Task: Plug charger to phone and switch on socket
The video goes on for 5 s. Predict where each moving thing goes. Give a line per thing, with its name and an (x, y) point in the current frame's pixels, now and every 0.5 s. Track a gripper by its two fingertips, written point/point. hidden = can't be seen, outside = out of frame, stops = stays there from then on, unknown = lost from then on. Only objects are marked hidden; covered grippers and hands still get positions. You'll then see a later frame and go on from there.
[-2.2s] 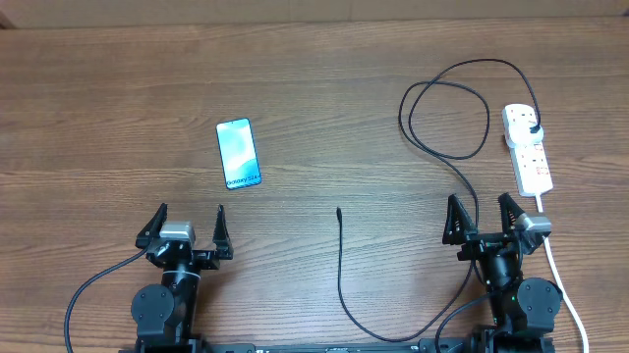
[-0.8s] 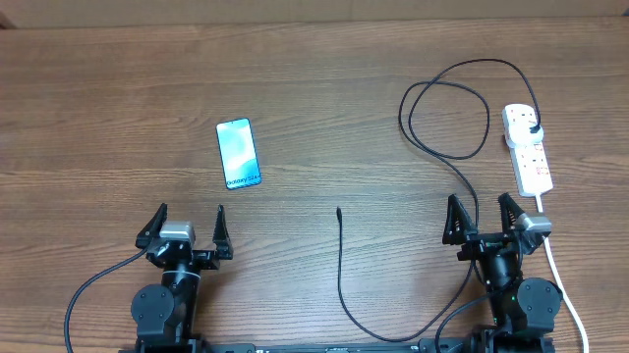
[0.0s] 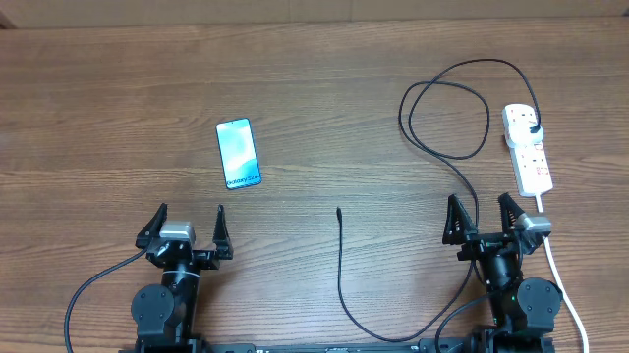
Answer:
robot's left gripper: (167, 207)/(220, 208) (167, 207)/(220, 208) (167, 207)/(220, 208) (167, 207)/(220, 208) (167, 207)/(220, 208) (167, 207)/(220, 208) (167, 207)/(220, 208) (166, 209)/(219, 210) (157, 204)/(213, 204) (151, 165)/(209, 165) (163, 157)/(218, 158)

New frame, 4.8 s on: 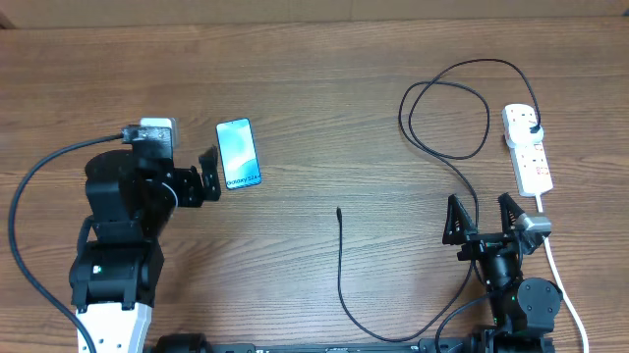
robot's left gripper: (158, 154)/(214, 155) (168, 161)/(221, 158) (167, 124)/(217, 109) (198, 113)/(248, 99) (212, 131)/(257, 118) (220, 144)/(256, 134) (217, 146)/(260, 135) (212, 151)/(254, 138) (215, 155)/(257, 142) (218, 165)/(259, 152) (219, 160)/(259, 147)

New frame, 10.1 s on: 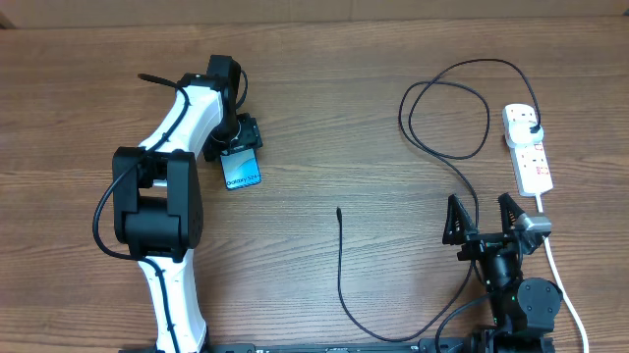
blue-screen smartphone: (238, 154) (238, 154) (238, 154) (238, 153) (242, 147) (253, 129) (264, 111) (283, 100) (304, 92) (318, 86) (320, 83)
robot's left gripper: (223, 159)/(253, 150) (223, 159)/(253, 150) (223, 160)/(253, 151) (223, 157)/(253, 148) (223, 157)/(253, 148) (220, 139)/(251, 129) (243, 113)/(272, 100) (283, 103)/(306, 84) (304, 100)/(318, 72) (314, 98)/(322, 61) (317, 96)/(322, 57)

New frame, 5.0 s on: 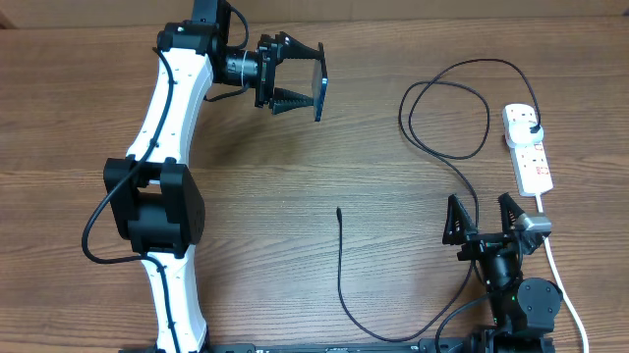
blue-screen smartphone: (320, 82) (320, 82) (320, 82) (322, 83) (325, 84) (324, 85) (324, 85) (322, 88) (318, 93) (313, 98) (313, 98)
robot's left gripper: (317, 96)/(322, 57) (317, 96)/(322, 57) (317, 96)/(322, 57) (318, 96)/(323, 58) (320, 98)/(326, 59) (320, 98)/(326, 59) (320, 98)/(326, 59) (314, 102)/(324, 67) (306, 107)/(323, 78) stops
robot's right gripper: (454, 197)/(501, 196) (454, 197)/(501, 196) (454, 197)/(501, 196) (454, 197)/(501, 196) (454, 197)/(501, 196) (454, 197)/(501, 196) (454, 197)/(501, 196) (454, 197)/(501, 196) (456, 196)/(503, 195) (455, 197)/(497, 199) (457, 162)/(498, 171)

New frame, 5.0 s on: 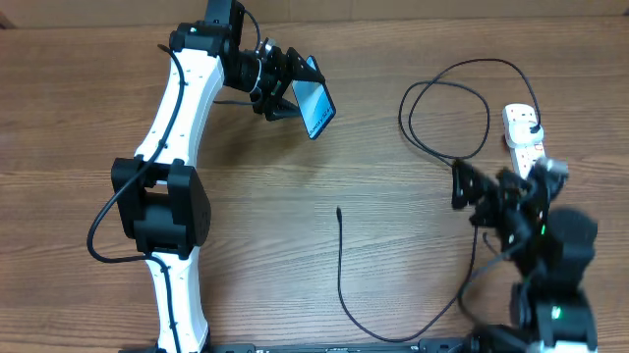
blue-screen smartphone: (313, 98) (312, 97) (326, 106) (340, 114) (356, 123) (372, 132) (385, 138) (390, 139) stops
robot's left gripper: (304, 108)/(322, 80) (303, 108)/(321, 80) (304, 113)/(323, 84) (323, 123)/(344, 94) (351, 137)/(374, 109) (366, 145)/(389, 116) (380, 149)/(404, 120) (381, 149)/(404, 120) stops
robot's right gripper: (457, 162)/(498, 171) (424, 113)/(449, 121) (415, 114)/(429, 134) (387, 125)/(405, 139) (376, 136)/(399, 152) (379, 136)/(403, 154) (379, 138)/(404, 156) (385, 141)/(400, 152) (388, 144)/(398, 151) (390, 146)/(399, 151) (393, 146)/(399, 149)

